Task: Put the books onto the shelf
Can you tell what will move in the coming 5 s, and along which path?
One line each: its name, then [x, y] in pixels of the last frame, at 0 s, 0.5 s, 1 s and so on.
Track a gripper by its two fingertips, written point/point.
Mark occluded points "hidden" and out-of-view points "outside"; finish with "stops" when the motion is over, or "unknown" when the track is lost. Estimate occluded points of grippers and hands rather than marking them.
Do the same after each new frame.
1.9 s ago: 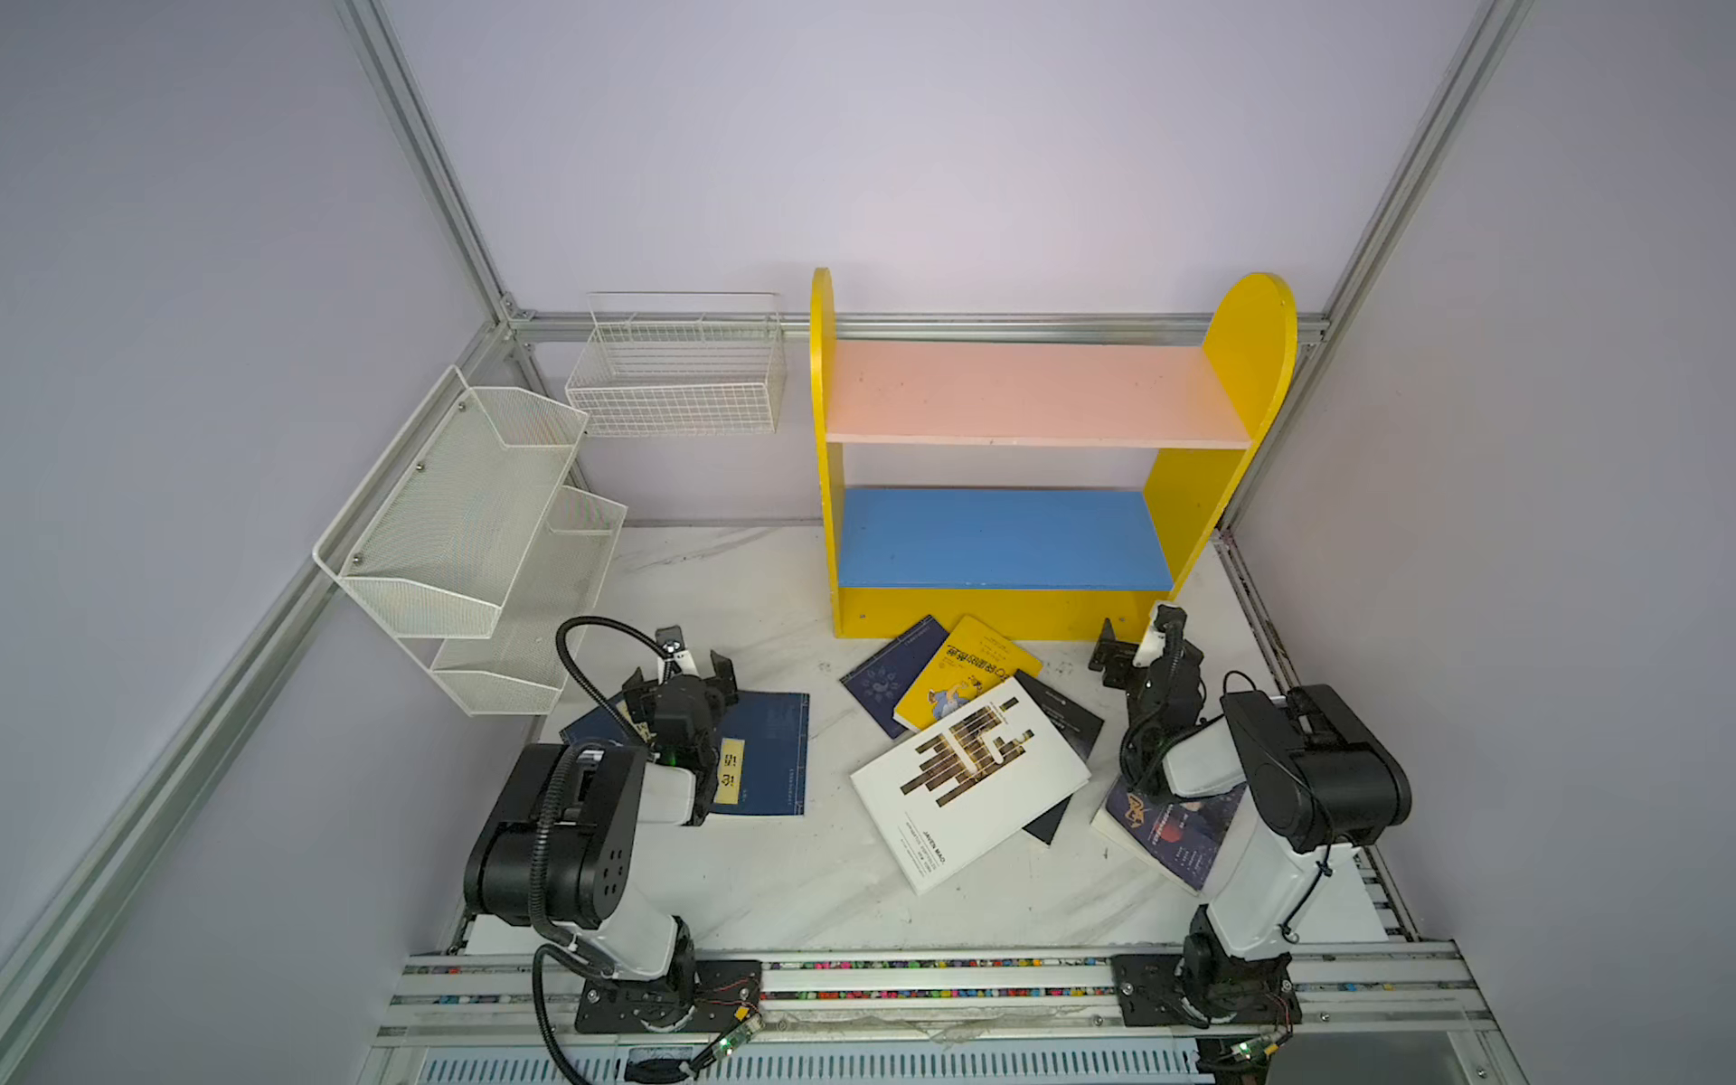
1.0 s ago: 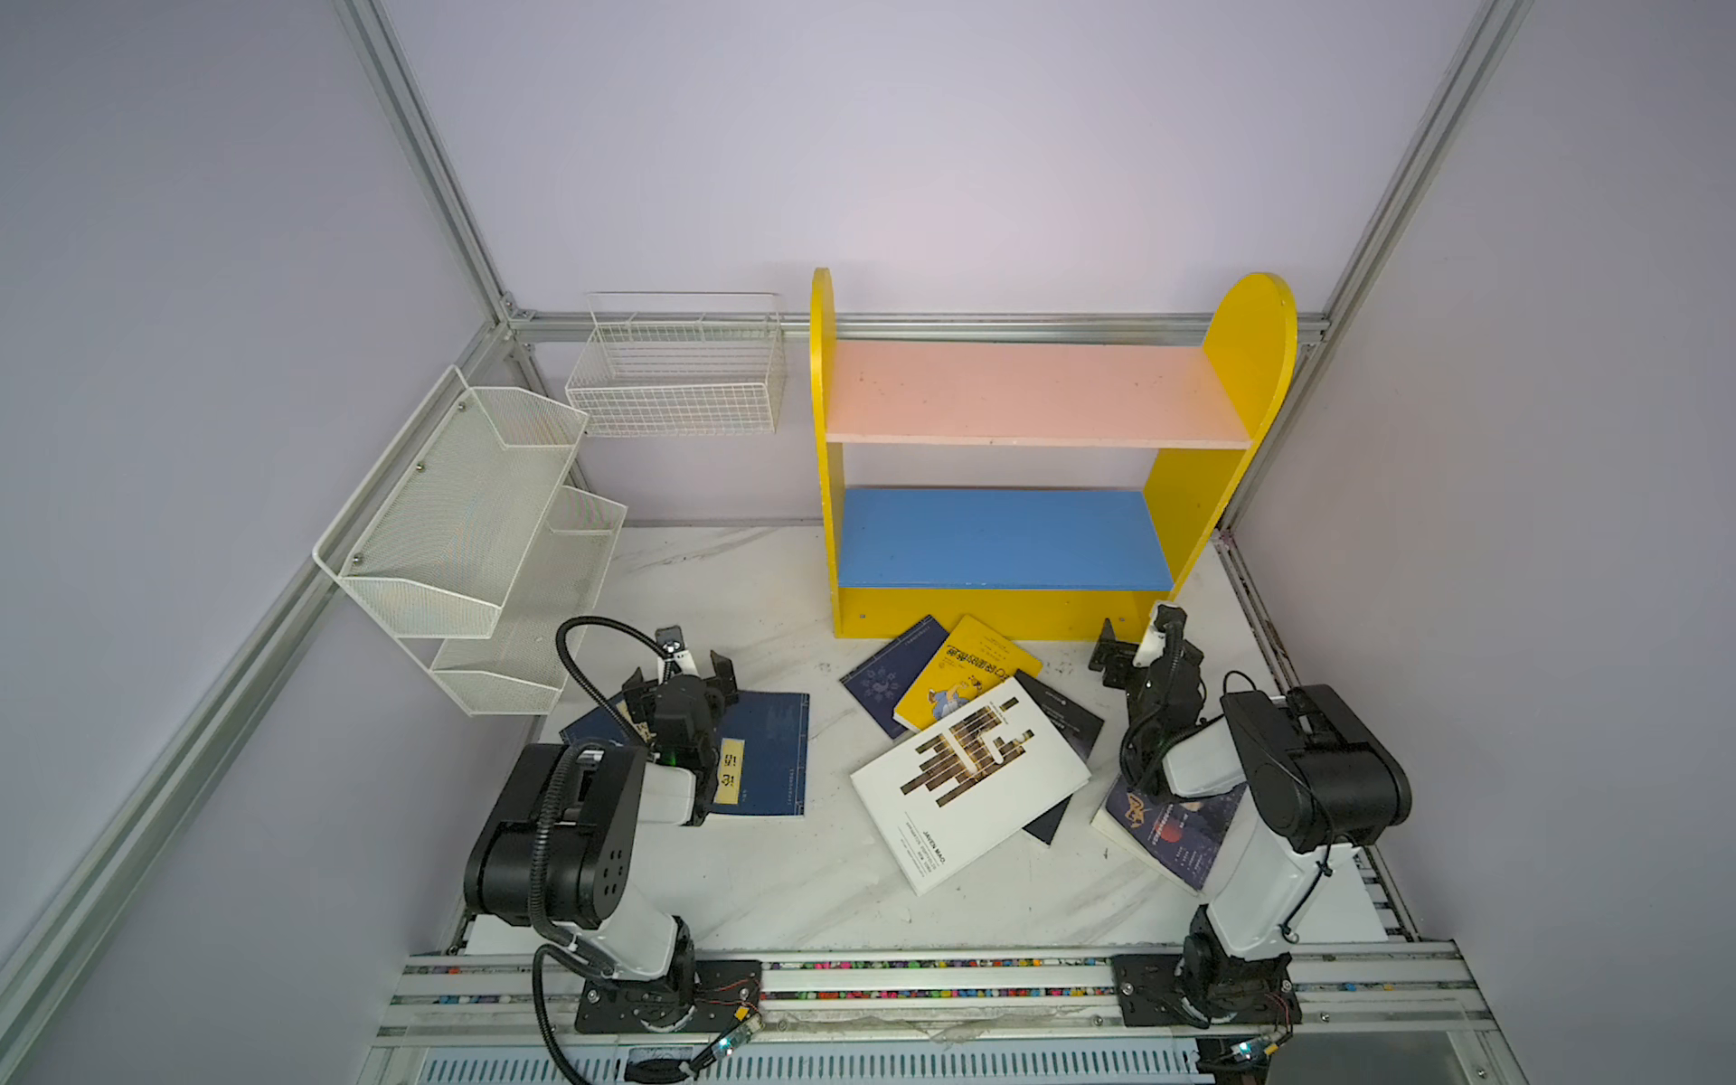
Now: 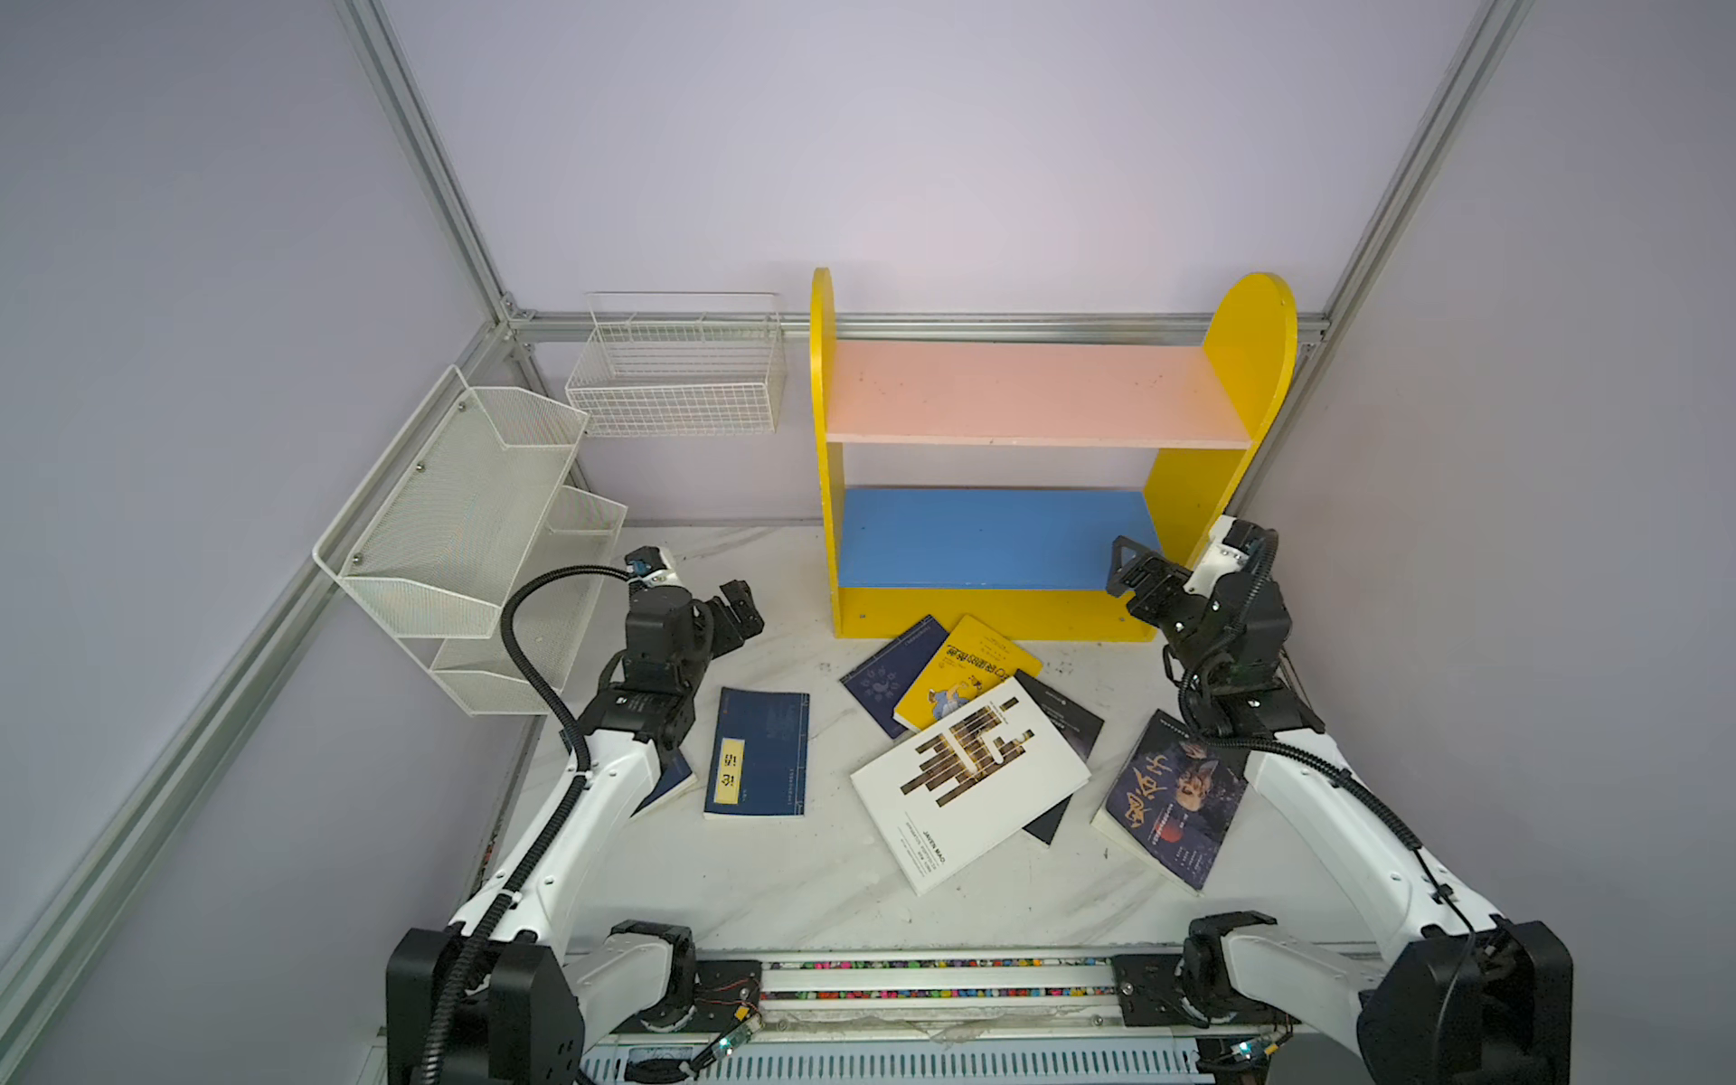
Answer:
large white book: [968, 781] [968, 781] [968, 781] [968, 781] [961, 784] [953, 784] [949, 778] [943, 778] [937, 778] [934, 765] [922, 652]
robot's left gripper: [686, 616]/[749, 588] [773, 680]/[829, 644] [774, 662]/[822, 625] [824, 773]/[876, 743] [845, 830]/[890, 793] [887, 809]/[924, 782] [889, 775]/[926, 752] [875, 772]/[928, 746] [877, 765]/[907, 749] [887, 743]/[901, 736] [874, 638]/[887, 629]
robot's right gripper: [1115, 542]/[1166, 568] [996, 550]/[1036, 575] [978, 578]/[1028, 609] [990, 673]/[1053, 687] [995, 723]/[1049, 730] [979, 740]/[1025, 744] [973, 730]/[1016, 736] [965, 725]/[1006, 733] [961, 722]/[998, 733] [966, 699]/[1000, 712] [1029, 601]/[1050, 628]

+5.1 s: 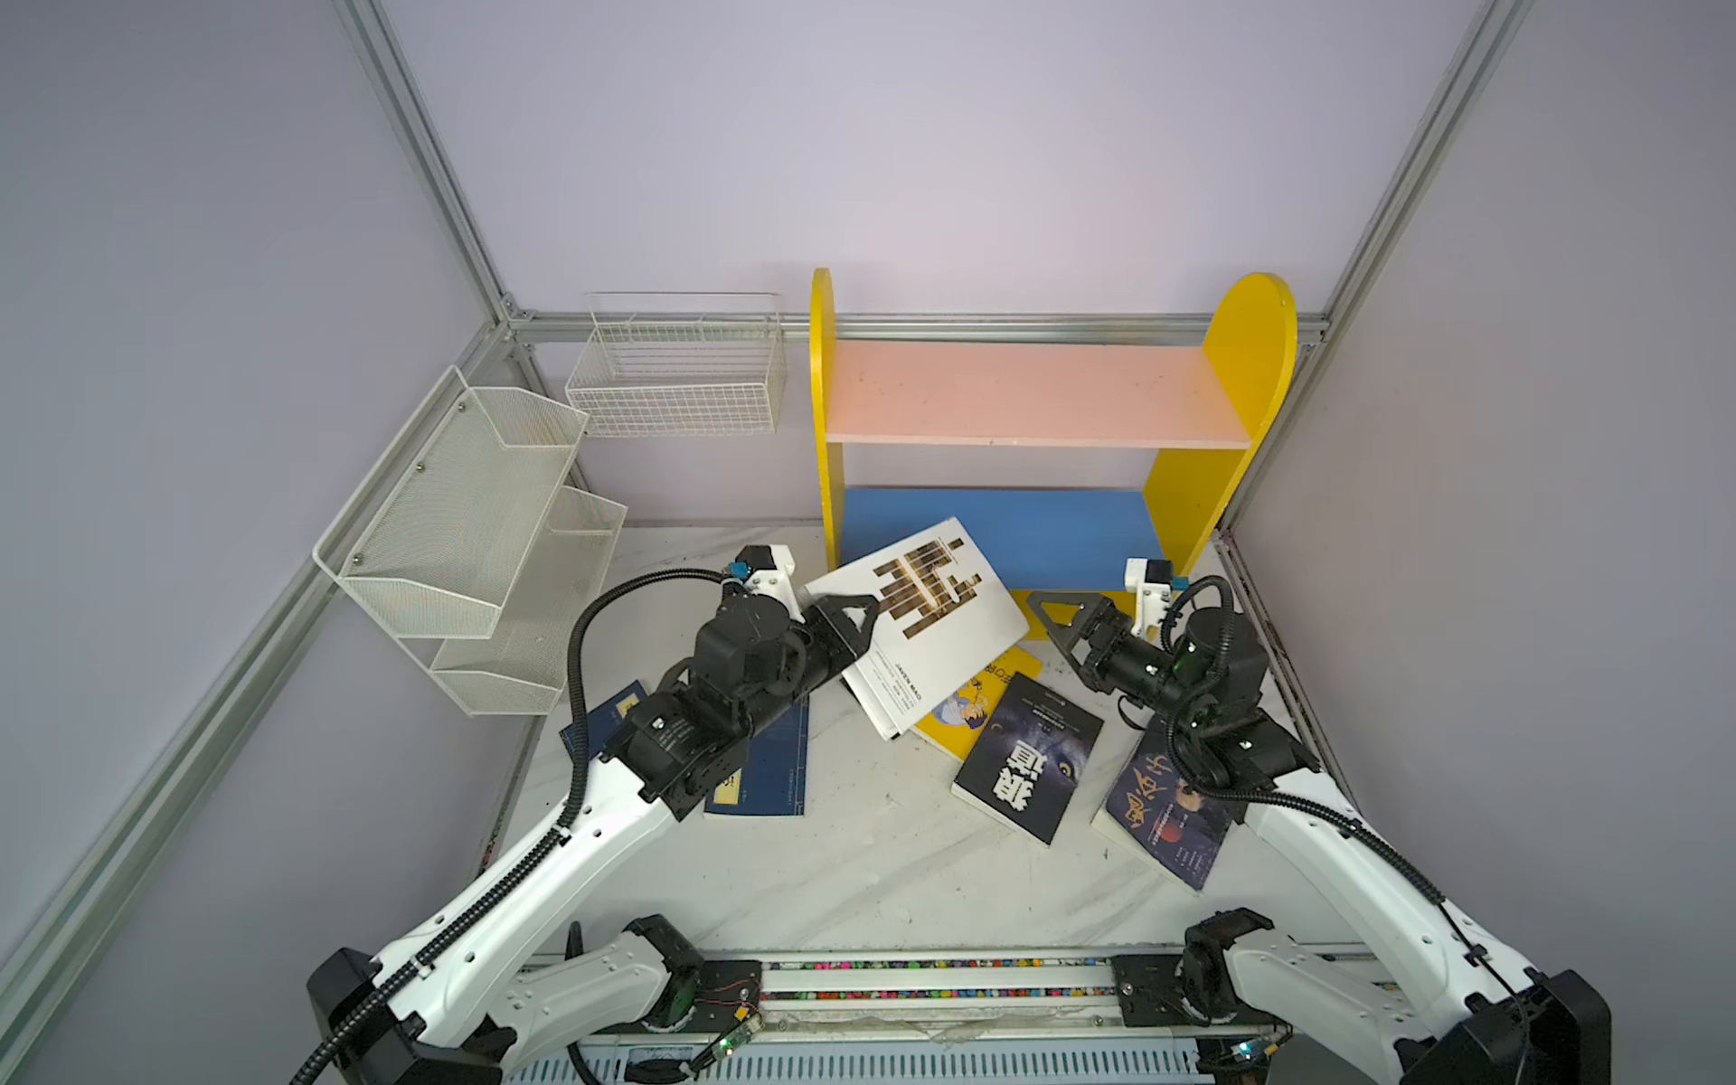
large white book: [920, 624] [944, 580] [953, 567] [961, 553] [986, 583] [970, 633] [968, 634] [966, 631] [963, 614] [947, 563] [960, 557]
robot's left gripper: [865, 610]/[877, 601] [890, 573]/[898, 562] [895, 555]/[902, 544] [888, 565]/[908, 526] [826, 590]/[861, 553] [869, 620]/[898, 601] [917, 621]/[936, 606] [924, 600]/[933, 590] [931, 591]/[936, 585] [898, 542]/[901, 534] [914, 551]/[918, 542]
robot's right gripper: [1033, 597]/[1050, 628] [1015, 589]/[1017, 629] [979, 571]/[976, 598] [988, 559]/[983, 571] [1015, 593]/[1015, 605] [1014, 632]/[1013, 642] [1011, 631]/[1008, 641] [1005, 624]/[1002, 633] [1001, 608]/[996, 636] [1042, 604]/[1033, 641] [1060, 594]/[1044, 631]

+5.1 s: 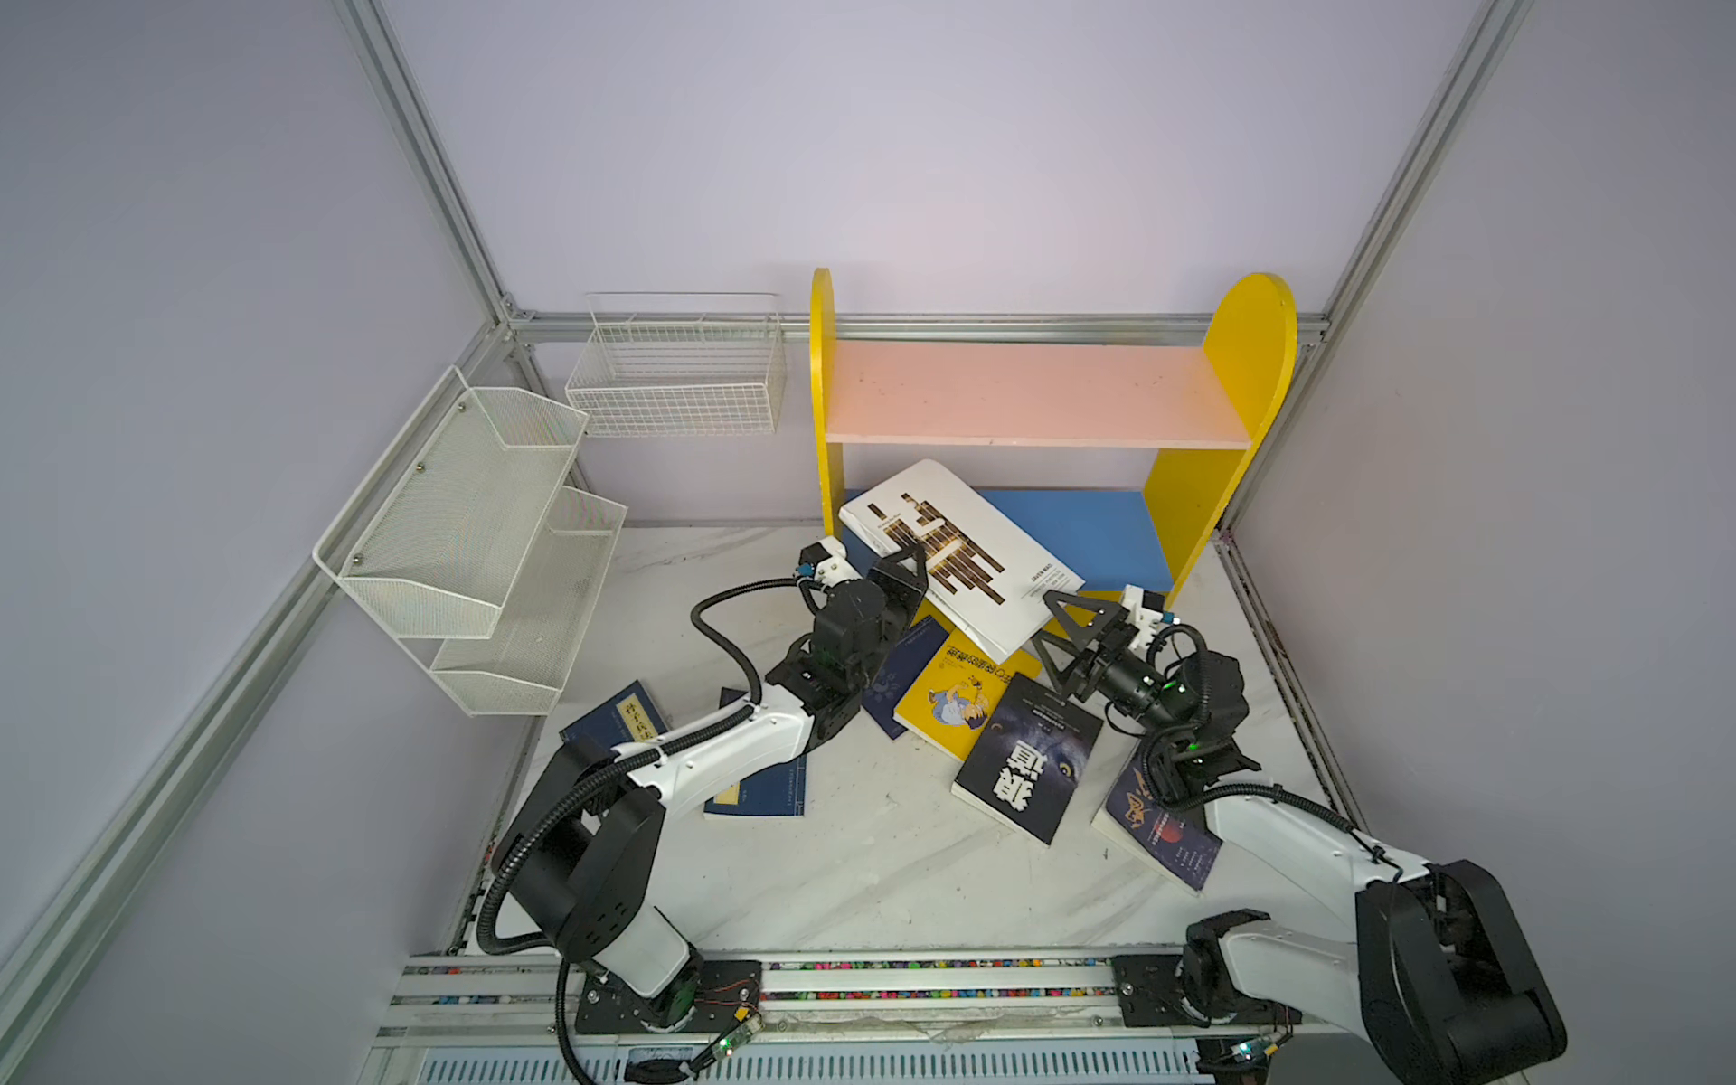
large white book: [963, 556] [976, 556] [963, 532] [947, 529] [941, 532] stops
robot's left gripper: [917, 556]/[921, 547] [932, 562]/[936, 552] [881, 586]/[908, 537] [767, 645]/[809, 596] [761, 652]/[804, 602] [773, 645]/[812, 596] [771, 657]/[807, 606] stops
robot's right gripper: [1048, 594]/[1033, 632] [1025, 602]/[1020, 619] [1012, 567]/[1012, 580] [998, 551]/[1000, 561] [1004, 551]/[1005, 560] [1005, 547]/[1006, 557] [1001, 536]/[1003, 545] [1000, 537]/[1001, 546] [997, 526]/[1015, 542] [1006, 532]/[1028, 547] [1009, 542]/[1018, 549]

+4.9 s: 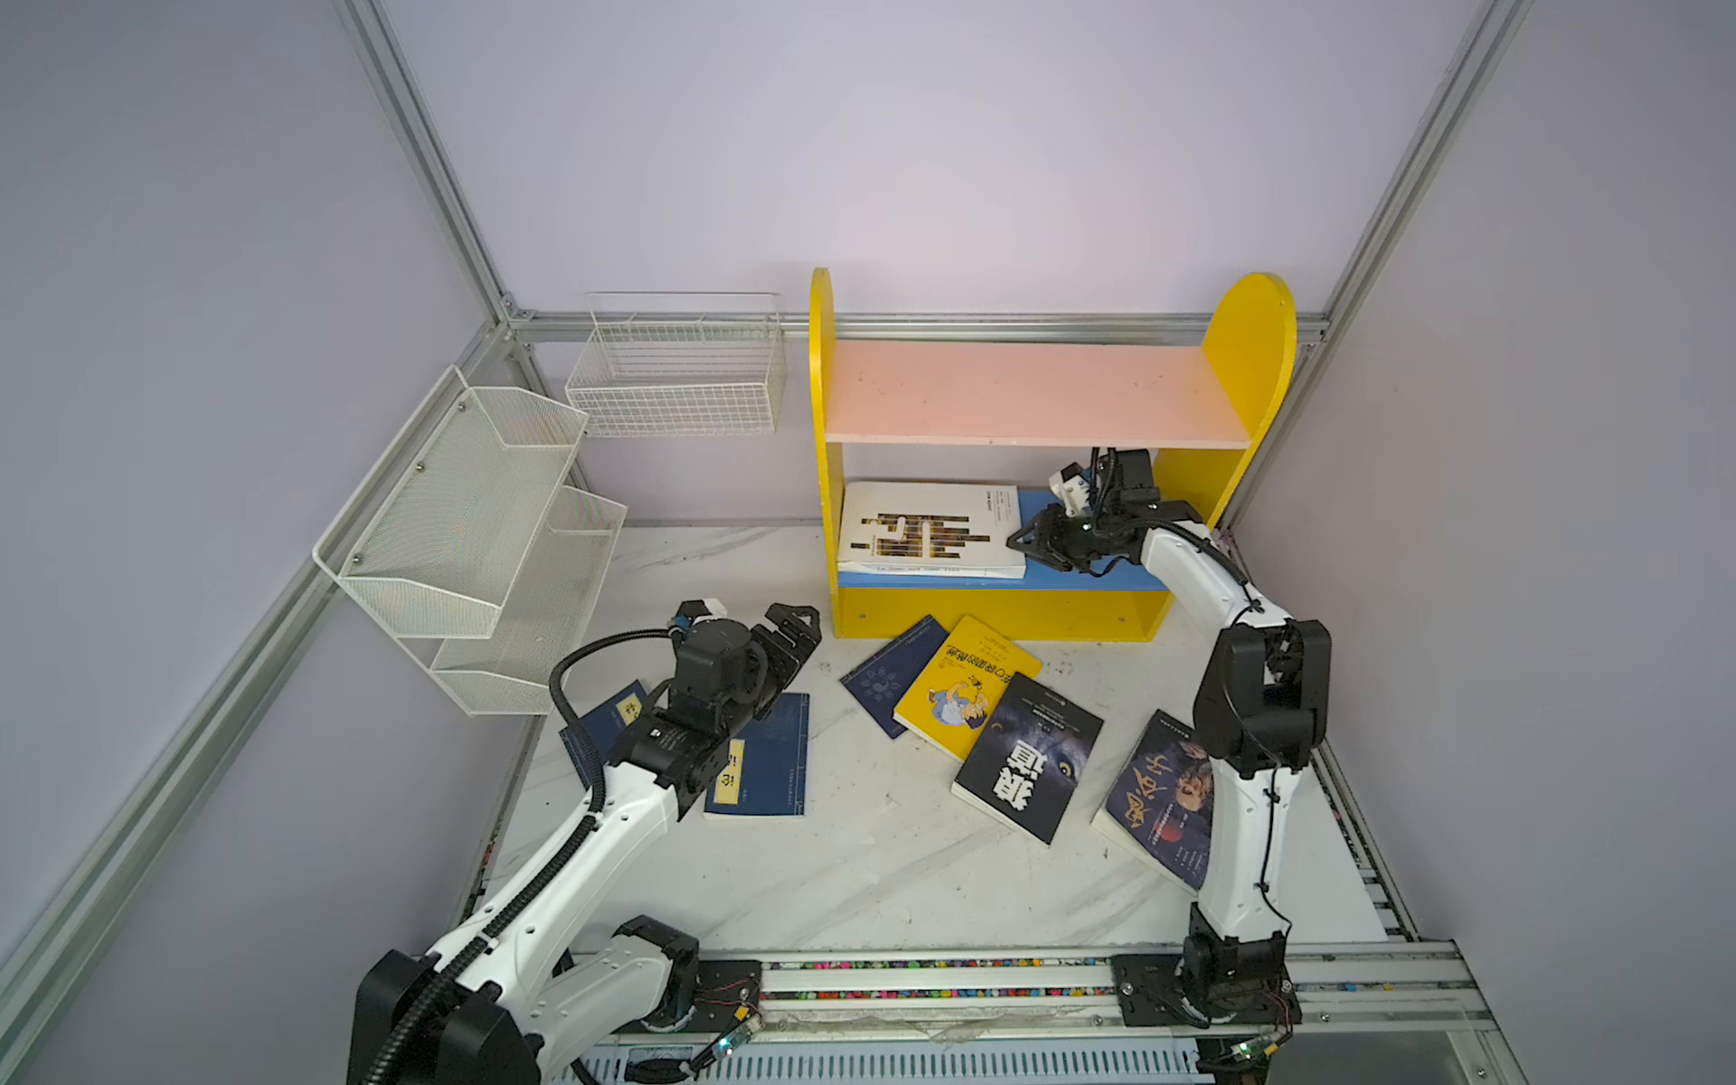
robot's left gripper: [780, 663]/[815, 612] [782, 668]/[816, 617] [779, 676]/[812, 624] [778, 685]/[810, 632] [778, 685]/[809, 631] [777, 694]/[807, 640] [778, 693]/[808, 640] [782, 696]/[813, 643] [820, 735]/[864, 693] [866, 760]/[911, 720] [917, 742]/[954, 699]
robot's right gripper: [1006, 542]/[1018, 550] [1015, 537]/[1019, 539] [1021, 547]/[1023, 549] [1035, 546]/[1037, 548] [1033, 549]/[1034, 551] [1022, 548]/[1023, 549] [1024, 549]/[1025, 551] [1027, 527]/[1046, 545] [1085, 585]/[1115, 604] [1082, 686]/[1108, 713] [1048, 635]/[1073, 650]

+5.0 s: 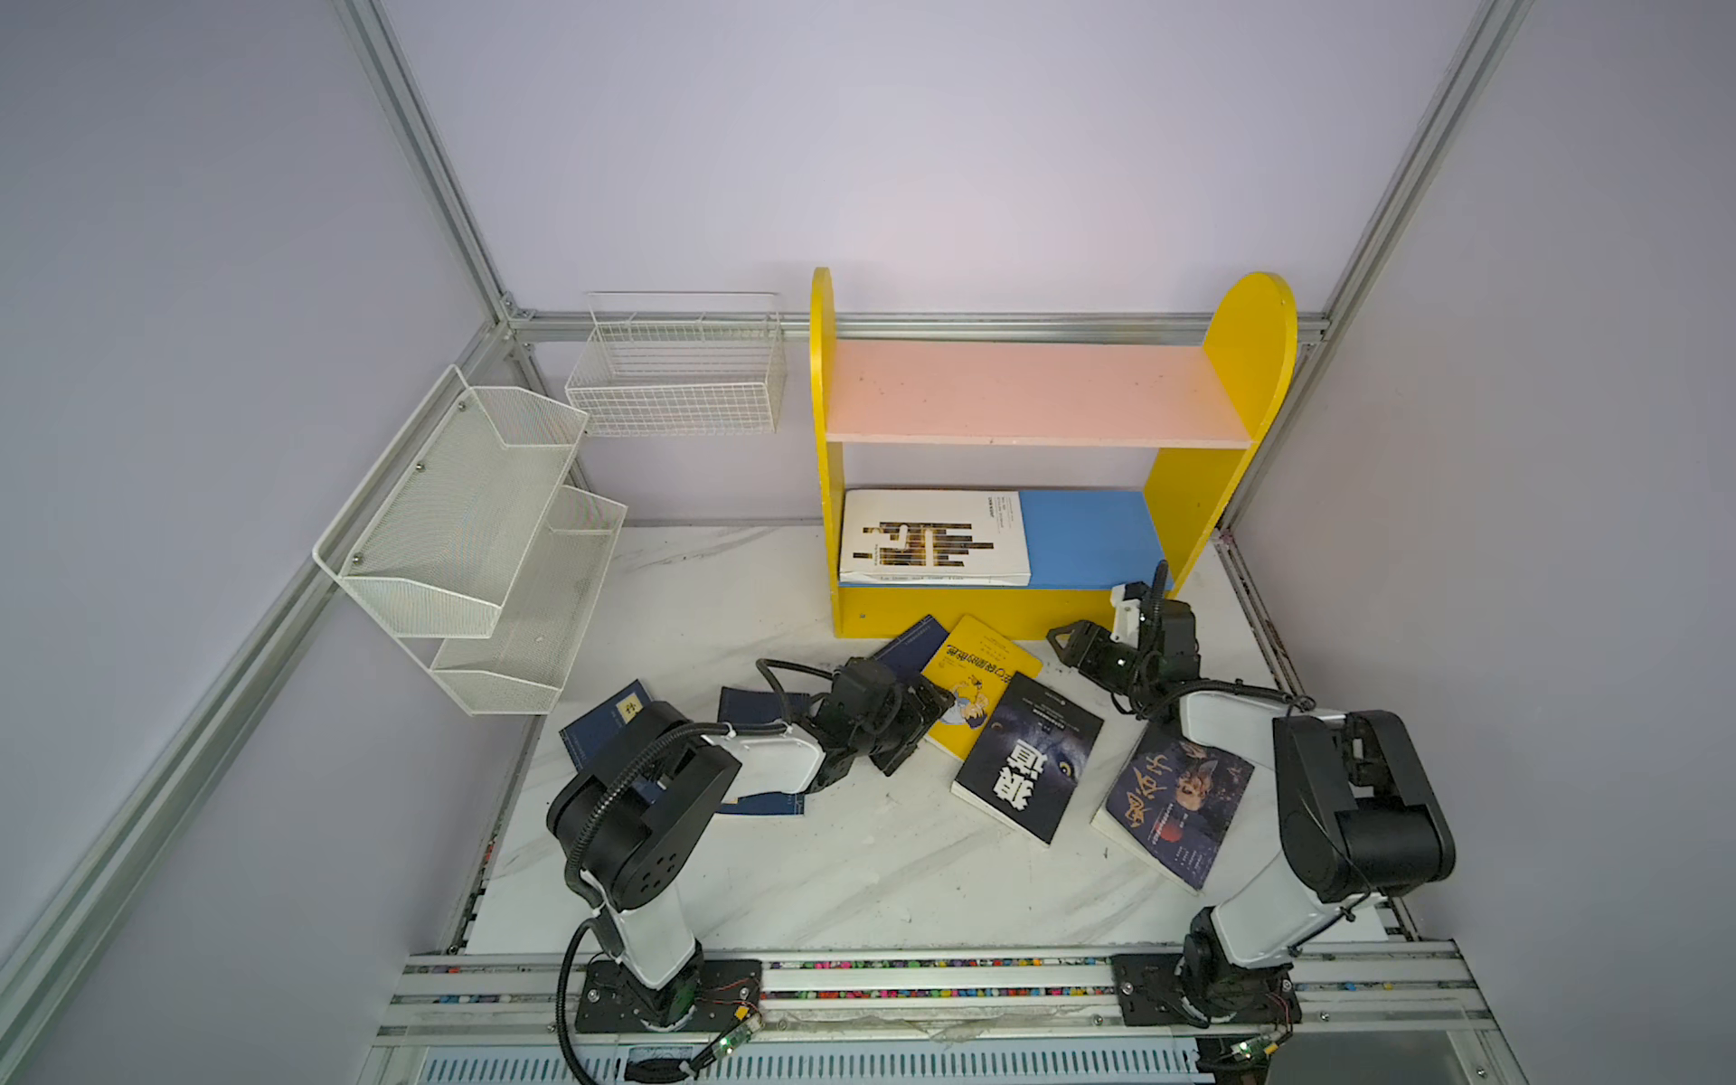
yellow book: [968, 686] [966, 686] [948, 688] [937, 679] [916, 671] [917, 647] [941, 621] [947, 621] [949, 599] [954, 530] [926, 505]
robot's left gripper: [917, 742]/[954, 699] [925, 736]/[958, 691] [926, 707]/[954, 669] [925, 687]/[936, 672] [899, 679]/[903, 675] [885, 653]/[890, 649] [910, 622]/[913, 618] [904, 620]/[905, 617] [869, 584]/[879, 565] [788, 567]/[816, 539] [771, 581]/[802, 549]
robot's right gripper: [1049, 635]/[1073, 650] [1013, 643]/[1037, 656] [990, 649]/[1010, 659] [984, 664]/[1002, 676] [979, 606]/[1005, 621] [984, 629]/[1001, 638] [997, 658]/[1002, 666] [1008, 660]/[1006, 664] [1008, 641]/[1008, 644] [1000, 544]/[1002, 549] [964, 531]/[967, 535]

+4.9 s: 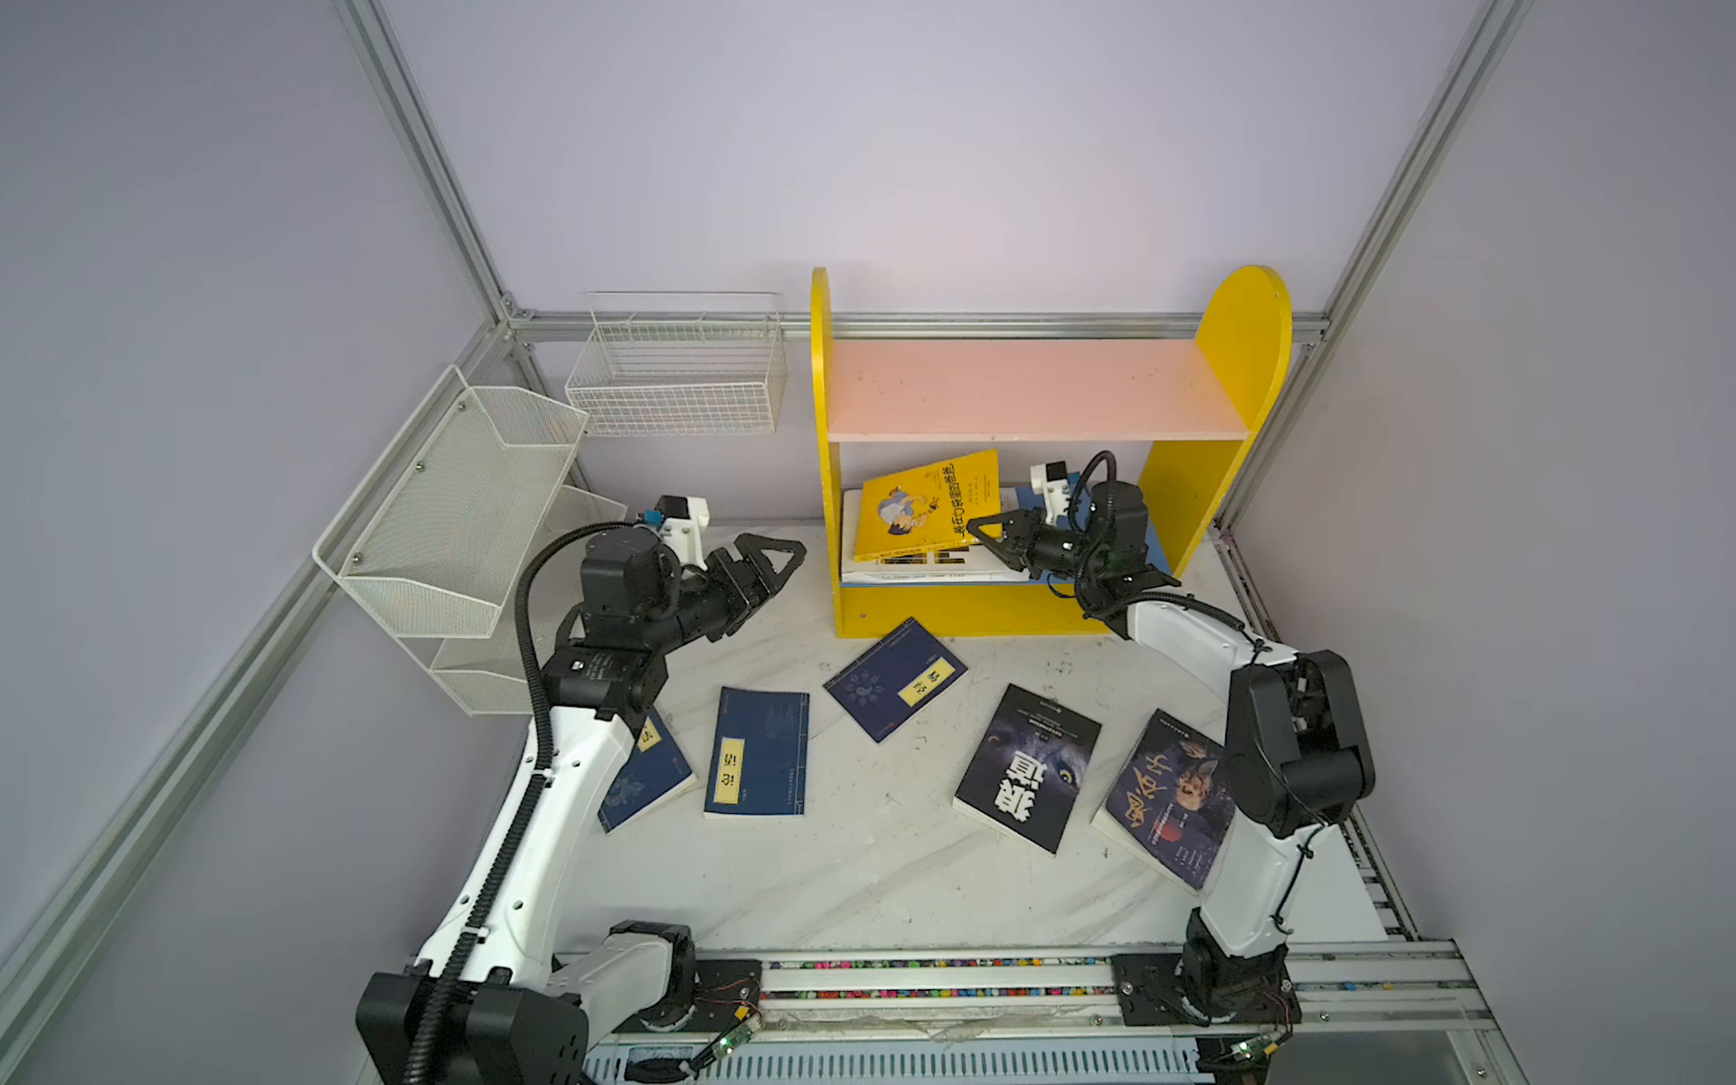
black book with white characters: [1028, 768] [1028, 768] [1028, 768] [1028, 768] [1028, 768] [1028, 768] [1028, 768] [1028, 768] [1026, 766] [1020, 762] [994, 743]
robot's left gripper: [772, 580]/[802, 548] [768, 577]/[797, 544] [769, 581]/[798, 547] [771, 584]/[799, 550] [773, 591]/[802, 556] [776, 605]/[806, 569] [788, 621]/[825, 585] [905, 720]/[958, 707] [954, 742]/[1001, 735] [985, 745]/[1020, 738] [988, 733]/[1015, 727]
robot's right gripper: [968, 525]/[971, 529] [951, 532]/[953, 536] [949, 536]/[957, 545] [951, 541]/[971, 556] [971, 544]/[999, 557] [948, 549]/[968, 555] [999, 535]/[1042, 549] [1040, 682]/[1092, 710] [1048, 740]/[1097, 768] [1029, 748]/[1072, 771] [1007, 735]/[1042, 753]

